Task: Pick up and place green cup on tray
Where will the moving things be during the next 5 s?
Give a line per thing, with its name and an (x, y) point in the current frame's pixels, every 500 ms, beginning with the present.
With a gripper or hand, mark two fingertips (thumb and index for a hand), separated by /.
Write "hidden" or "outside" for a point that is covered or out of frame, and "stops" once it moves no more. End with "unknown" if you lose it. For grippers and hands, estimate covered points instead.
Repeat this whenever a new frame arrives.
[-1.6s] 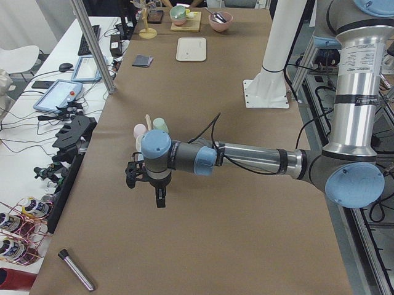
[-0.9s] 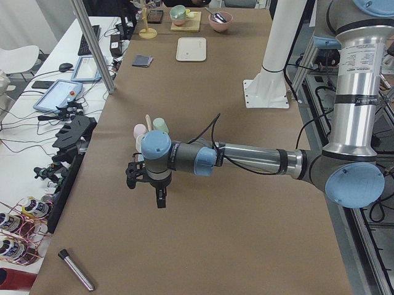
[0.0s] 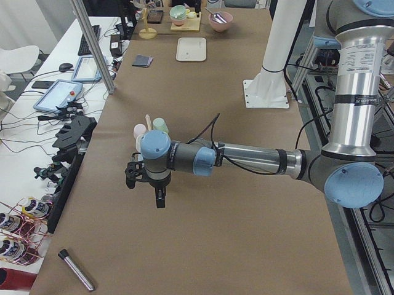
robot's left gripper: (162, 204)/(162, 183) (161, 203)/(162, 182) (159, 198)/(159, 177) (154, 164)/(156, 145) (158, 126)/(165, 111) (160, 101)/(171, 91) (162, 96)/(180, 95) (169, 93)/(185, 100) (175, 92)/(188, 103) (174, 105)/(184, 116) (171, 116)/(180, 126)
robot's right gripper: (199, 17)/(200, 12) (196, 30)/(197, 25) (197, 36)/(197, 30) (196, 37)/(196, 31) (195, 38)/(196, 33) (195, 39)/(195, 35) (194, 39)/(194, 36) (195, 39)/(195, 37) (195, 38)/(195, 37) (195, 38)/(195, 38) (195, 35)/(195, 34)

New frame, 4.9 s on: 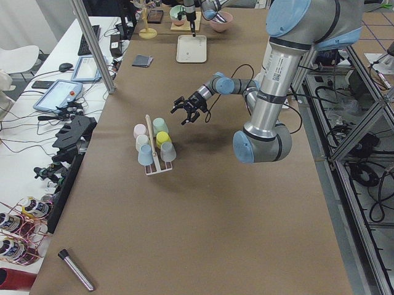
green cup: (161, 127) (161, 127) (161, 127) (161, 127) (161, 127) (159, 124) (157, 121) (154, 110) (150, 95) (151, 87) (158, 87)
cream tray: (191, 49) (191, 50) (191, 51) (192, 55) (196, 77) (195, 85) (194, 92) (194, 96) (194, 98) stops
robot's left gripper: (171, 114)/(181, 124) (169, 117)/(177, 127) (166, 118)/(173, 127) (160, 122)/(168, 132) (156, 124)/(163, 134) (153, 125)/(160, 135) (151, 125)/(157, 132) (144, 106)/(148, 114) (139, 92)/(142, 102) (143, 80)/(146, 92) (150, 80)/(157, 90)
robot's right gripper: (195, 36)/(195, 36) (196, 31)/(196, 31) (198, 29)/(198, 29) (194, 43)/(194, 43) (197, 62)/(197, 61) (199, 71)/(199, 70) (199, 76)/(199, 76) (199, 79)/(199, 79) (198, 80)/(200, 76) (194, 71)/(193, 67) (188, 57)/(187, 52)

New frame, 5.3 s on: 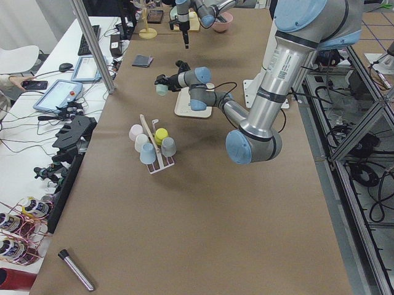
green cup: (162, 87) (179, 81) (185, 82) (190, 85) (194, 86) (194, 88) (194, 88) (194, 88) (194, 88) (194, 88) hidden
black phone: (35, 85) (32, 86) (25, 83) (18, 79) (10, 74) (4, 66) (3, 74) (3, 81) hidden hidden hidden
person's hand: (26, 90)/(36, 79) (22, 91)/(32, 80) (18, 88)/(27, 78) (15, 85)/(22, 76) (11, 80)/(15, 72) (5, 70)/(4, 63) (4, 77)/(6, 70) (5, 82)/(9, 76) outside outside outside
robot's left gripper: (155, 83)/(164, 88) (172, 79)/(181, 80) (186, 84)/(196, 82) (191, 83)/(200, 80) (190, 86)/(199, 82) (190, 88)/(198, 84) (189, 88)/(199, 84) (188, 89)/(200, 83) (187, 80)/(200, 75) (172, 73)/(185, 67) (137, 78)/(151, 72)
robot's right gripper: (187, 48)/(186, 43) (193, 35)/(192, 28) (197, 28)/(197, 22) (199, 27)/(199, 20) (202, 27)/(202, 21) stops

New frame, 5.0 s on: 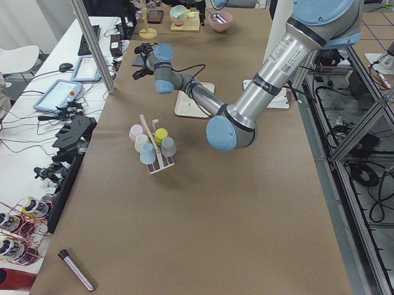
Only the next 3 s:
robot's left gripper: (137, 78)/(151, 72) (113, 95)/(125, 84) (108, 143)/(116, 127) (120, 171)/(124, 151) (132, 192)/(136, 170) (149, 213)/(152, 190) (156, 221)/(159, 198)
robot's right gripper: (204, 26)/(205, 19) (203, 19)/(205, 13) (203, 14)/(205, 9) stops

